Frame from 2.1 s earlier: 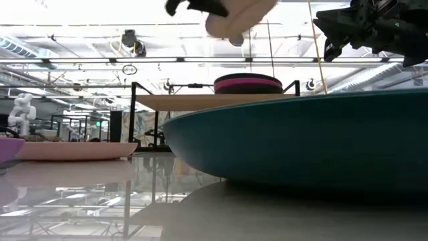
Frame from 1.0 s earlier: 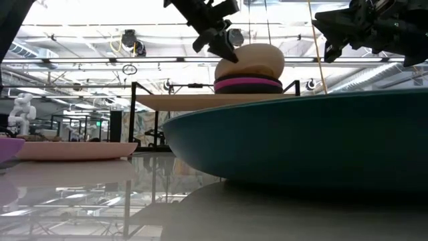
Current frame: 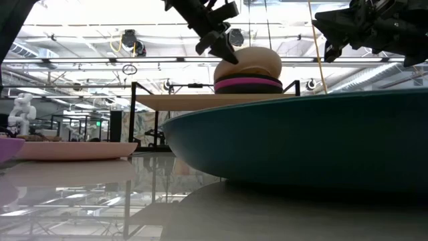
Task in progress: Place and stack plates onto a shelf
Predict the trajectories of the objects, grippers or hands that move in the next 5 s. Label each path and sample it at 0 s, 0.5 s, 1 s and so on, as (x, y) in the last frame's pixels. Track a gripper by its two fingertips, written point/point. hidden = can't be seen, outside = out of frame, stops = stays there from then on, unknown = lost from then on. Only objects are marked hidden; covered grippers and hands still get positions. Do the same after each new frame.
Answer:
beige plate: (248, 67) (251, 70) (249, 70) (249, 79) stops
robot's left gripper: (238, 61)/(237, 62) (238, 60)/(237, 62) (241, 50)/(241, 56) (241, 45)/(243, 48) (228, 2)/outside (202, 16)/(205, 10) (191, 19)/(194, 13) (191, 20)/(194, 13) (192, 12)/(195, 3) (190, 17)/(190, 7) (169, 25)/(169, 14)
robot's right gripper: (314, 18)/(310, 23) (313, 19)/(310, 23) (313, 22)/(310, 26) (312, 27)/(309, 31) (309, 36)/(306, 39) (309, 37)/(306, 41) (308, 40)/(305, 43) (307, 43)/(305, 47) (309, 72)/(306, 75) (320, 81)/(318, 84) (369, 78)/(362, 83)

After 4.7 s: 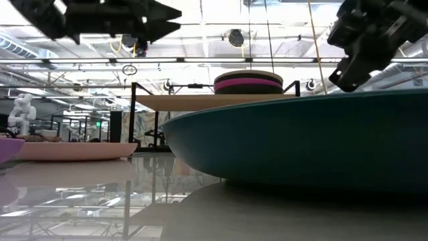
dark green plate: hidden hidden hidden hidden hidden (310, 0) hidden (197, 11) (186, 38) (178, 65) (178, 79)
teal plate: (333, 141) (333, 141) (333, 141) (333, 141) (302, 141) (296, 141) stops
robot's left gripper: (181, 24)/(182, 13) (169, 25)/(169, 14) (169, 24)/(169, 13) (169, 24)/(169, 13) (169, 24)/(169, 13) (168, 20)/(168, 8) (166, 15)/(166, 2) outside (159, 7)/outside (160, 2)/outside (160, 1)/outside
robot's right gripper: (342, 81)/(339, 85) (385, 97)/(377, 101) (418, 129)/(406, 133) (423, 154)/(411, 156) (395, 132)/(395, 132) (316, 38)/(316, 38) outside (225, 11)/(225, 11) (208, 41)/(208, 41) (200, 73)/(200, 73) (200, 76)/(201, 77)

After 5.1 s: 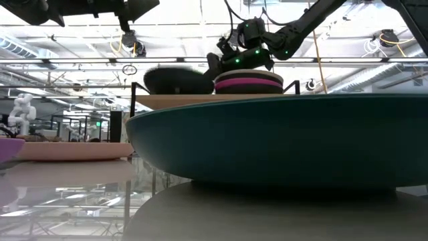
dark green plate: (179, 82) (180, 86) (180, 86) (180, 86) (180, 86) (180, 86) (180, 86) (180, 86) (180, 84) (184, 89) (186, 93)
light pink plate: (72, 151) (72, 151) (72, 151) (72, 151) (72, 151) (72, 151) (72, 151) (74, 151) (158, 68) (189, 42) (185, 58)
robot's left gripper: (160, 1)/outside (160, 1)/outside (159, 12)/outside (170, 35)/(174, 27) (177, 65)/(181, 60) (131, 98)/(132, 91) (102, 137)/(105, 137) (94, 157)/(94, 160) (169, 57)/(169, 57) (184, 33)/(184, 33) (179, 54)/(178, 54)
robot's right gripper: (201, 77)/(202, 77) (204, 50)/(205, 51) (242, 20)/(242, 21) (291, 28)/(290, 30) (296, 35)/(295, 37) (296, 35)/(295, 37) (297, 35)/(295, 36) (296, 36)/(295, 38) (296, 36)/(295, 38) stops

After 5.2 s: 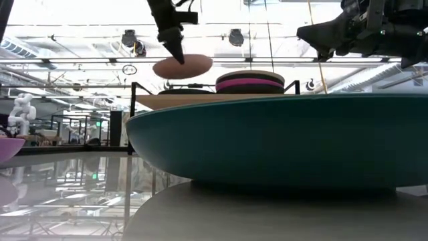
light pink plate: (183, 67) (183, 78) (183, 83) (183, 84) (183, 84) (183, 84) (183, 84) (183, 84) (183, 84) hidden hidden
teal plate: (296, 141) (296, 141) (296, 141) (296, 141) (296, 141) (296, 141) (296, 141) (296, 141) (296, 141) (299, 109) (284, 73)
robot's left gripper: (183, 63)/(183, 63) (185, 89)/(185, 89) (181, 84)/(181, 84) (180, 84)/(179, 85) (169, 38)/(171, 36) (173, 10)/(178, 6) (180, 19)/(186, 15) (164, 20)/(169, 16) (148, 26)/(152, 19) stops
robot's right gripper: (297, 32)/(295, 34) (297, 30)/(296, 32) (297, 30)/(296, 32) (297, 30)/(296, 32) (297, 31)/(296, 33) (303, 25)/(299, 29) (293, 5)/(285, 15) (264, 59)/(257, 66) (262, 93)/(252, 100) (265, 129)/(255, 135) (270, 152)/(262, 155)

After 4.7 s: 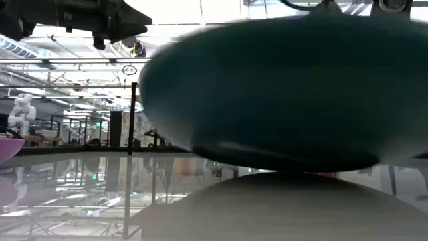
teal plate: (301, 92) (276, 64) (250, 35) (200, 30) (187, 61) (183, 81) stops
purple plate: (1, 150) (1, 150) (1, 150) (1, 150) (1, 150) (1, 150) (1, 150) (1, 150) (1, 150) (9, 151) (39, 140)
robot's left gripper: (148, 28)/(153, 21) (149, 28)/(153, 21) (149, 27)/(153, 19) (147, 19)/(151, 11) (147, 18)/(151, 10) (148, 21)/(152, 14) (154, 32)/(157, 26) (149, 74)/(146, 64) (45, 125)/(25, 112) (24, 162)/(4, 158) (81, 111)/(80, 111)
robot's right gripper: (270, 148)/(260, 153) (265, 152)/(264, 152) (230, 65)/(230, 65) (217, 26)/(217, 26) (207, 65)/(207, 65) (203, 79)/(205, 79) (207, 47)/(210, 52) (278, 36)/(275, 41) (303, 32)/(296, 40) (304, 28)/(298, 36) (304, 28)/(298, 36)

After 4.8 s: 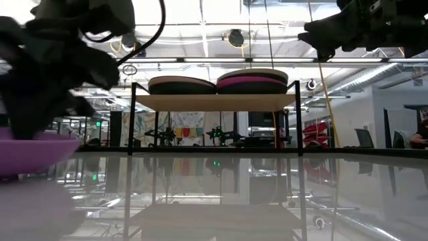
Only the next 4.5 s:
purple plate: (15, 152) (75, 123) (135, 95) (183, 72) (182, 74) (182, 76) stops
robot's left gripper: (24, 149)/(24, 149) (152, 44)/(152, 44) (159, 44)/(159, 44) (164, 68)/(165, 67) (161, 62)/(166, 60) (154, 22)/(158, 19) (148, 20)/(149, 16) (144, 54)/(144, 50) (134, 77)/(134, 73) unknown
robot's right gripper: (304, 28)/(298, 36) (304, 28)/(297, 36) (304, 25)/(297, 33) (304, 25)/(297, 33) (304, 25)/(297, 34) (314, 40)/(308, 46) (332, 37)/(325, 43) (332, 61)/(326, 68) (326, 73)/(321, 78) unknown

